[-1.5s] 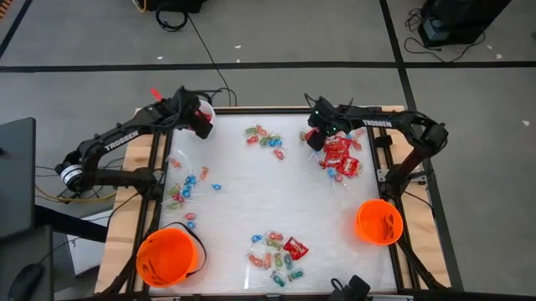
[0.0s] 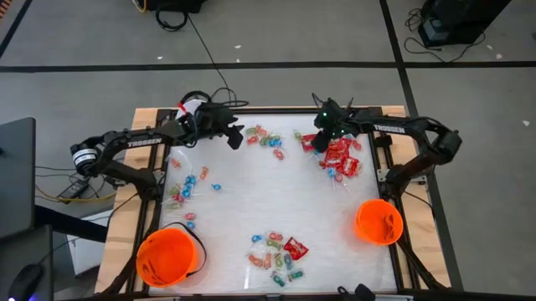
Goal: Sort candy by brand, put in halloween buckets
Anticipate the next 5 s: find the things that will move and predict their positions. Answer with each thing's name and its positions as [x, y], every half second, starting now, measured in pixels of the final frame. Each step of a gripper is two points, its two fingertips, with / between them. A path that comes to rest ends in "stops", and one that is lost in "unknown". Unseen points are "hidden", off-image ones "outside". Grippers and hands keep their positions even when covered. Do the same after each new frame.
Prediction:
red candy packet: [310, 142] [303, 141] [296, 141] [289, 141] [281, 142] [271, 136] [231, 119] [197, 106] [194, 120] hidden hidden
robot's left gripper: [238, 120]/[244, 126] [239, 121]/[245, 128] [252, 125]/[257, 133] [271, 132]/[274, 140] [277, 139]/[278, 147] [273, 136]/[273, 136] [221, 114]/[221, 114] [194, 112]/[196, 112] [205, 107]/[213, 112] [236, 120]/[241, 128] [237, 122]/[242, 129]
robot's right gripper: [317, 139]/[322, 134] [308, 149]/[314, 138] [305, 141]/[305, 140] [292, 144]/[292, 144] [284, 145]/[284, 144] [285, 145]/[287, 138] [309, 146]/[314, 138] [312, 146]/[316, 139] [328, 144]/[333, 139] [328, 146]/[333, 142] [327, 149]/[329, 147]

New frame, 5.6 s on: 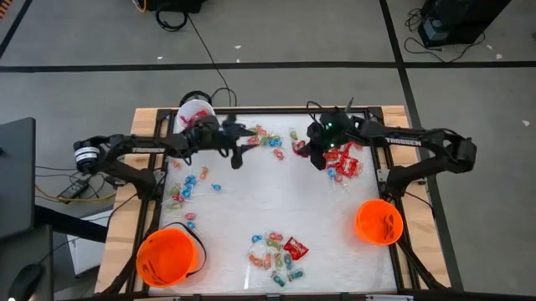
red candy packet: [301, 149] [289, 166] [289, 166] [279, 147] [251, 127] [214, 109] [201, 113] hidden hidden hidden [200, 118]
red candy packet: [334, 159] [334, 159] [334, 159] [334, 159] [334, 159] [334, 159] [334, 159] [334, 159] hidden [322, 155] [300, 144]
robot's left gripper: [260, 136]/[261, 146] [281, 153]/[280, 164] [288, 165]/[287, 172] [283, 152]/[283, 152] [248, 123]/[248, 123] [209, 104]/[210, 105] [196, 115]/[199, 118] [211, 106]/[218, 111] [225, 113]/[231, 119] [243, 128]/[247, 135] [274, 138]/[276, 145]
robot's right gripper: [298, 155]/[298, 155] [290, 171]/[290, 171] [290, 172]/[290, 171] [289, 161]/[289, 159] [311, 152]/[313, 148] [316, 152]/[319, 148] [321, 153]/[325, 149] [325, 153]/[330, 147] [330, 167]/[332, 162] [316, 155]/[316, 154] [290, 145]/[290, 145]

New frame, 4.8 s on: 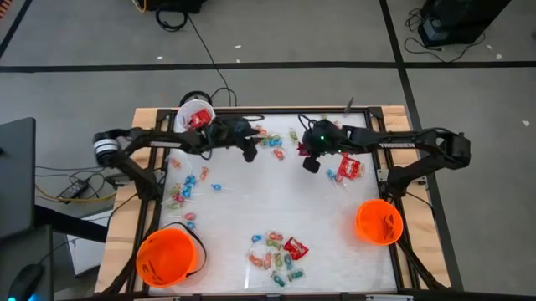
red candy packet: [306, 149] [292, 136] [290, 134] [291, 130] [292, 126] [290, 127] [290, 128] [287, 132] [240, 115] [202, 110] [195, 112]
robot's left gripper: [262, 133]/[266, 139] [279, 138]/[280, 145] [281, 130]/[283, 138] [282, 132]/[283, 135] [282, 131]/[283, 134] [283, 124]/[287, 138] [285, 127]/[286, 130] [281, 128]/[281, 128] [235, 115]/[235, 115] [196, 110]/[196, 110] [192, 104]/[198, 108]
robot's right gripper: [300, 148]/[300, 148] [287, 135]/[288, 135] [285, 133]/[285, 133] [284, 131]/[284, 131] [289, 124]/[289, 124] [286, 125]/[286, 125] [286, 126]/[286, 125] [290, 131]/[292, 127] [310, 154]/[313, 148] [313, 158]/[316, 152] [315, 154]/[318, 148]

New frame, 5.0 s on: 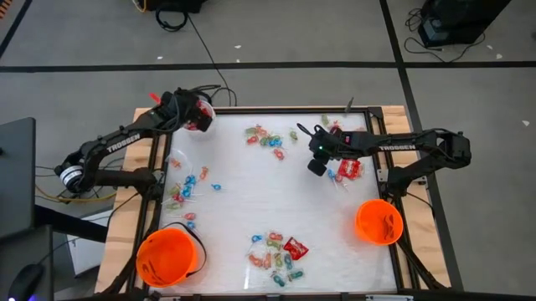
red candy packet: hidden hidden hidden [340, 144] [334, 143] [319, 143] [303, 143] [291, 143] [294, 142] [298, 144] [297, 150]
robot's left gripper: [192, 104]/[198, 108] [228, 101]/[234, 109] [237, 112]/[242, 120] [236, 109]/[242, 117] [244, 116]/[248, 125] [262, 122]/[264, 130] [276, 131]/[277, 140] [287, 139]/[287, 149] [286, 141]/[286, 141] [273, 124]/[273, 124] [272, 118]/[273, 120]
robot's right gripper: [315, 154]/[318, 148] [337, 148]/[341, 144] [338, 150]/[343, 145] [338, 152]/[347, 145] [331, 151]/[332, 150] [304, 148]/[304, 147] [295, 147]/[295, 145] [293, 145]/[293, 144] [294, 143]/[294, 141] [310, 148]/[312, 143] [304, 150]/[307, 145]

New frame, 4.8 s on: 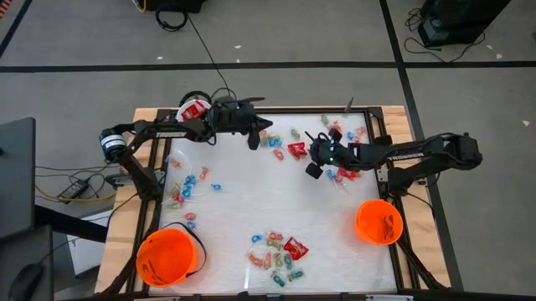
red candy packet: [297, 150] [297, 150] [294, 149] [289, 143] [284, 137] [279, 131] [261, 123] [228, 112] [208, 108] [199, 111] [198, 114]
robot's left gripper: [272, 123]/[272, 123] [272, 116]/[274, 120] [271, 119]/[273, 124] [275, 126]/[277, 132] [276, 124]/[279, 134] [280, 132]/[280, 132] [260, 116]/[260, 116] [219, 103]/[219, 103] [201, 107]/[202, 107] [194, 116]/[196, 117] [188, 105]/[195, 108]
robot's right gripper: [308, 150]/[311, 146] [299, 157]/[303, 150] [298, 153]/[299, 152] [289, 144]/[290, 143] [287, 138]/[287, 138] [286, 138]/[286, 137] [297, 140]/[301, 135] [302, 152]/[306, 146] [305, 150]/[309, 144] [306, 153]/[310, 147] [331, 157]/[336, 152]

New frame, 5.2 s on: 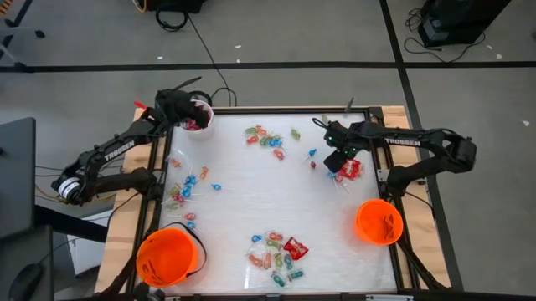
red candy packet: [349, 168] [350, 170] [348, 170] [321, 159] [295, 164] [269, 169] [262, 164] [260, 157] [260, 147] [246, 126] [221, 110]
robot's left gripper: [199, 103]/[206, 107] [215, 110]/[221, 115] [219, 108]/[224, 113] [220, 108]/[225, 113] [248, 135]/[249, 143] [263, 154]/[261, 167] [266, 158]/[263, 174] [266, 154]/[264, 169] [267, 151]/[266, 155] [257, 132]/[257, 132] [205, 116]/[205, 116]
robot's right gripper: [338, 160]/[343, 156] [343, 171]/[347, 165] [341, 168]/[342, 168] [319, 148]/[319, 148] [276, 152]/[276, 151] [262, 165]/[262, 165] [264, 168]/[264, 167] [260, 148]/[260, 148] [261, 146]/[261, 145] [284, 137]/[288, 131] [286, 150]/[288, 144]

